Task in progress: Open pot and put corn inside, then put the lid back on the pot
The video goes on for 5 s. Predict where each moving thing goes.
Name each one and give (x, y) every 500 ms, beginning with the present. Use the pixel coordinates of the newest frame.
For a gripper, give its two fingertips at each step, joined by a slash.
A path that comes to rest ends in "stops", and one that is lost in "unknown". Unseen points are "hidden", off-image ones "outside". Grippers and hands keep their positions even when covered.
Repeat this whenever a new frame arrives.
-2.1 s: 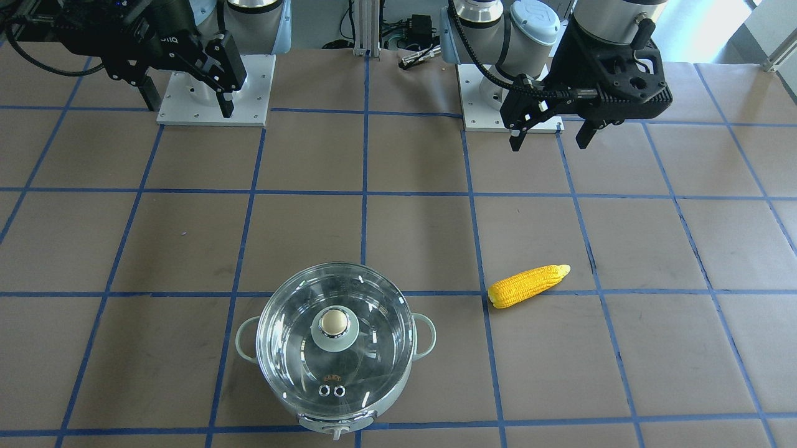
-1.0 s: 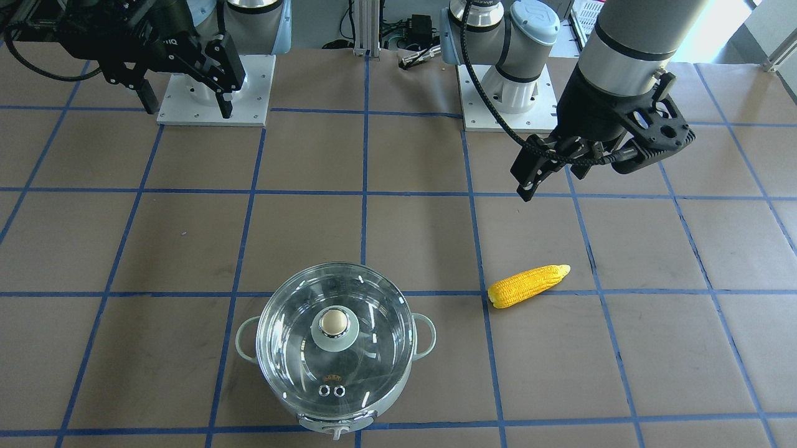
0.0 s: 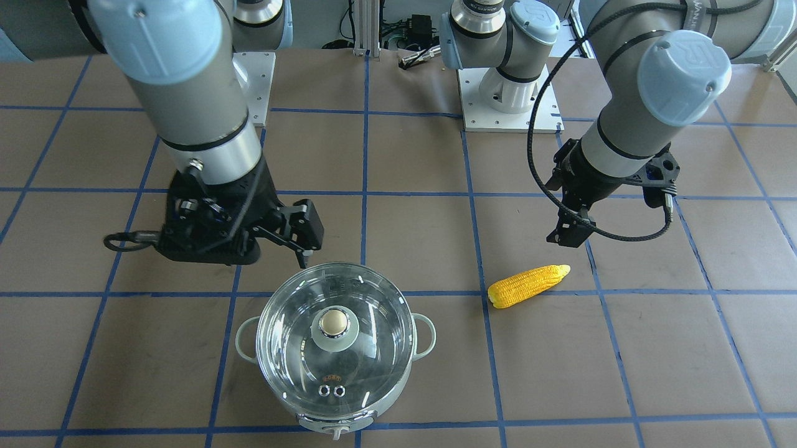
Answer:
glass pot lid: (335, 339) (335, 339) (335, 339) (335, 339) (332, 341) (287, 285) (236, 219) (194, 165) stops
yellow corn cob: (527, 286) (527, 286) (527, 286) (527, 286) (526, 284) (530, 284) (535, 284) (535, 287) (514, 305) (476, 317) (420, 322)
robot's left gripper: (549, 191)/(551, 238) (551, 233)/(571, 279) (535, 243)/(555, 286) (532, 262)/(552, 303) (516, 257)/(535, 295) (517, 258)/(533, 291) (522, 263)/(529, 278) (549, 279)/(556, 293) (536, 302)/(544, 319) (477, 318)/(483, 337) (406, 325)/(407, 343)
robot's right gripper: (295, 259)/(227, 255) (371, 308)/(309, 307) (366, 331)/(309, 328) (353, 336)/(311, 333) (345, 337)/(313, 334) (314, 293)/(279, 290) (216, 186)/(178, 182) (206, 152)/(168, 147) stops

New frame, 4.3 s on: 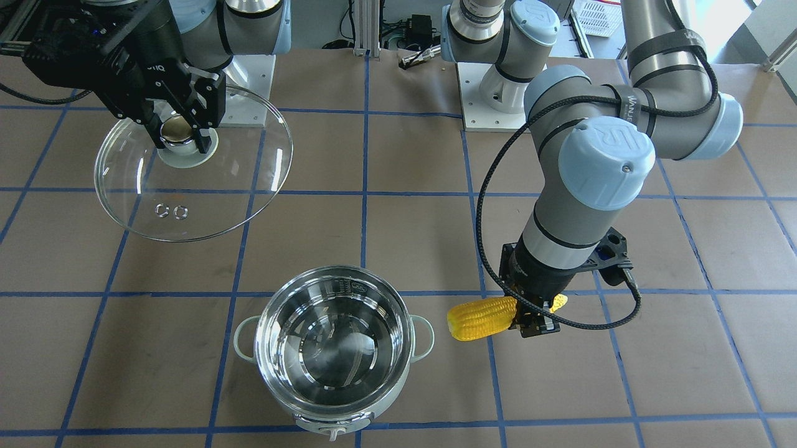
glass pot lid: (193, 164) (193, 164) (194, 164) (194, 164) (193, 164) (192, 164) (191, 164) (191, 164) (208, 194) (230, 228) (267, 265)
yellow corn cob: (503, 315) (447, 320) (391, 325) (351, 329) (347, 330) (342, 331) (336, 338) (333, 350) stops
robot's left gripper: (510, 310)/(517, 328) (436, 326)/(439, 345) (381, 328)/(381, 347) (360, 329)/(358, 347) (359, 332)/(358, 350) (352, 331)/(350, 349) (349, 329)/(347, 348) (351, 307)/(346, 359) (356, 291)/(350, 344) (444, 284)/(451, 341) (508, 254)/(511, 310)
robot's right gripper: (205, 150)/(167, 146) (204, 150)/(167, 146) (206, 150)/(168, 146) (206, 151)/(168, 147) (205, 150)/(167, 146) (204, 150)/(166, 146) (203, 150)/(165, 146) (203, 150)/(165, 146) (205, 166)/(168, 161) (254, 221)/(217, 216) (344, 288)/(311, 283)

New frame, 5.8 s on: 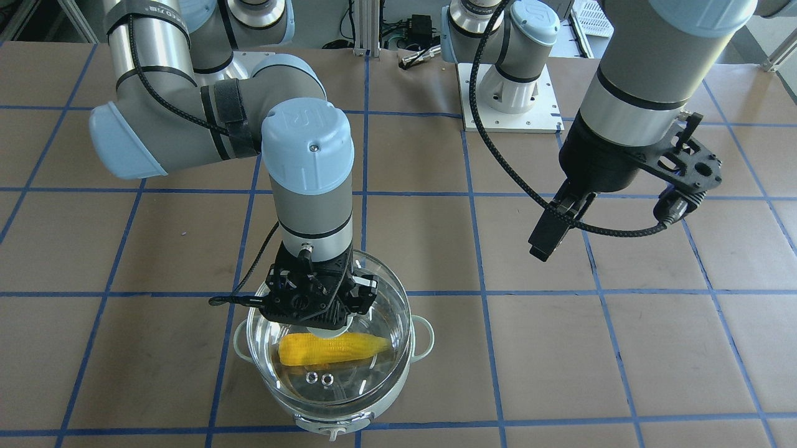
glass pot lid: (329, 327) (329, 332) (330, 338) (330, 341) stops
robot's left gripper: (580, 213)/(544, 253) (601, 209)/(542, 227) (583, 172)/(523, 183) (581, 162)/(520, 167) (583, 165)/(519, 165) (585, 161)/(519, 159) (583, 162)/(518, 159) (579, 160)/(515, 158) (574, 154)/(512, 152) stops
robot's right gripper: (341, 325)/(309, 321) (340, 332)/(309, 328) (341, 336)/(310, 332) (342, 337)/(311, 333) (343, 337)/(312, 333) (344, 336)/(313, 333) (344, 336)/(313, 333) (345, 340)/(314, 336) (346, 341)/(315, 338) (347, 343)/(314, 341) (358, 328)/(295, 327)

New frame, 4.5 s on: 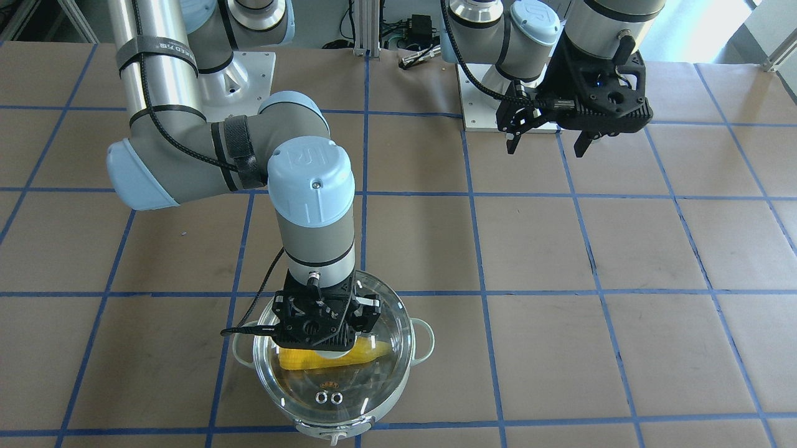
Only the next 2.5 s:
robot's right gripper: (347, 343)/(314, 341) (357, 328)/(294, 327) (288, 245)/(218, 244) (231, 159)/(159, 155) (220, 150)/(147, 143) (219, 149)/(146, 142)

